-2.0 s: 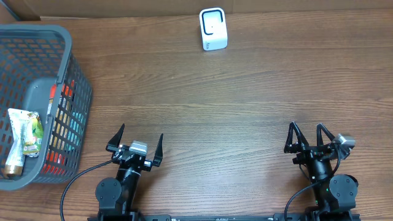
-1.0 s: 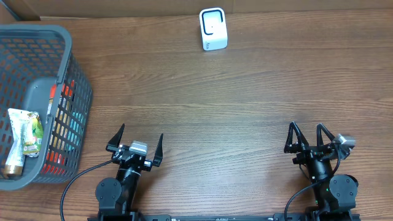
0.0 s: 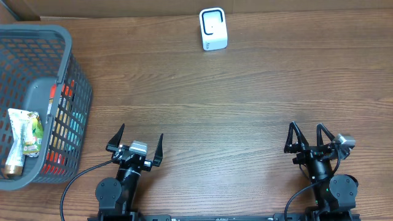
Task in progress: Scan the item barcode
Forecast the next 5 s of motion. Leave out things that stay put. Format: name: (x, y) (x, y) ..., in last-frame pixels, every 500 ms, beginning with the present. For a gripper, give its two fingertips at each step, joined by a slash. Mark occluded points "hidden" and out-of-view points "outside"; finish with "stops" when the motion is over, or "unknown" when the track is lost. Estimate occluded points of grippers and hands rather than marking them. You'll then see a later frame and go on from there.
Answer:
robot's left gripper: (127, 126)/(160, 135) (127, 126)/(160, 135) (127, 126)/(160, 135) (127, 126)/(160, 135) (128, 126)/(160, 135) (132, 127)/(164, 137) (129, 127)/(162, 137) (128, 126)/(161, 137) (125, 110)/(159, 119) (112, 90)/(150, 97) (99, 77)/(138, 75)

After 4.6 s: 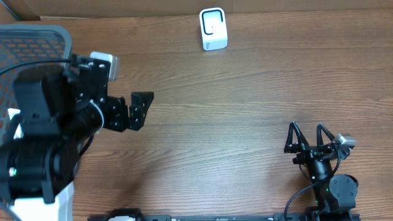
spaghetti pack with orange ends: hidden hidden hidden (60, 128) (60, 128) (60, 128) (60, 128) (60, 128) (52, 125) (43, 111) (35, 95)
robot's left gripper: (112, 86)/(150, 94) (81, 72)/(121, 64) (1, 82)/(34, 52) outside/(25, 60) (6, 104)/(35, 82) (27, 115)/(56, 98) (38, 117)/(66, 104) (50, 118)/(72, 110) (58, 112)/(59, 112) (41, 99)/(41, 99) (8, 80)/(9, 79)

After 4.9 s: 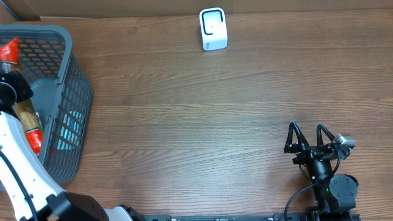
spaghetti pack with orange ends: (23, 96) (84, 91) (146, 86) (206, 98) (229, 119) (234, 125) stops
robot's left gripper: (14, 83)/(15, 83) (6, 41)/(7, 40) (130, 55)/(130, 56) (214, 79)/(215, 79) (233, 103)/(237, 103) (214, 73)/(244, 81) (125, 55)/(164, 61) outside/(32, 64) (0, 108)/(27, 83) (34, 115)/(57, 96) (54, 127)/(73, 109)

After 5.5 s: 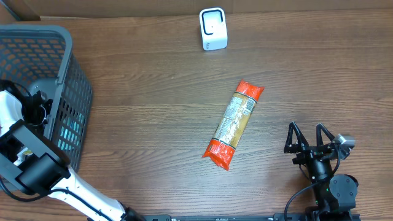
teal packet: (70, 131) (68, 131) (54, 122) (49, 119) (47, 110) (49, 110) (52, 110) (53, 110) (39, 94) (46, 78) (112, 93)
robot's left gripper: (59, 131)/(77, 113) (69, 122)/(69, 122) (47, 111)/(47, 111) (42, 108)/(42, 108) (26, 103)/(38, 91) (37, 106)/(51, 94) (44, 119)/(60, 106) (54, 117)/(55, 116) (47, 103)/(48, 103) (17, 71)/(18, 71) (112, 71)/(113, 71)

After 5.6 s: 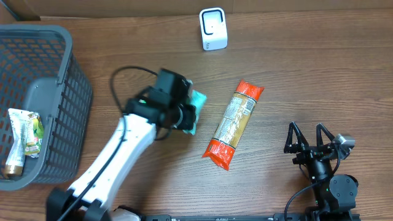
teal packet: (192, 112) (199, 120) (206, 129) (208, 134) (203, 132) stops
robot's left gripper: (193, 121)/(193, 121) (208, 139)/(209, 139) (209, 139)/(209, 139) (210, 141)/(211, 141) (198, 125)/(219, 129) (156, 83)/(191, 83) (121, 98)/(158, 93) (124, 82)/(160, 78) (66, 67)/(106, 54) (4, 104)/(31, 71) (1, 107)/(26, 74)

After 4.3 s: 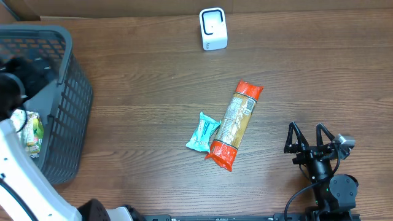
green and yellow snack pouch: (33, 133) (33, 133) (33, 133) (33, 133) (33, 133) (33, 133) (33, 133) (33, 133) (35, 132) (36, 131) (28, 97)
robot's left gripper: (21, 92)/(52, 63) outside/(23, 71) outside/(25, 77) (6, 111)/(34, 84) (18, 117)/(46, 95) (28, 122)/(55, 102) (23, 126)/(49, 110) (23, 140)/(46, 125) (29, 143)/(51, 130) (40, 139)/(40, 139) (38, 109)/(38, 109)

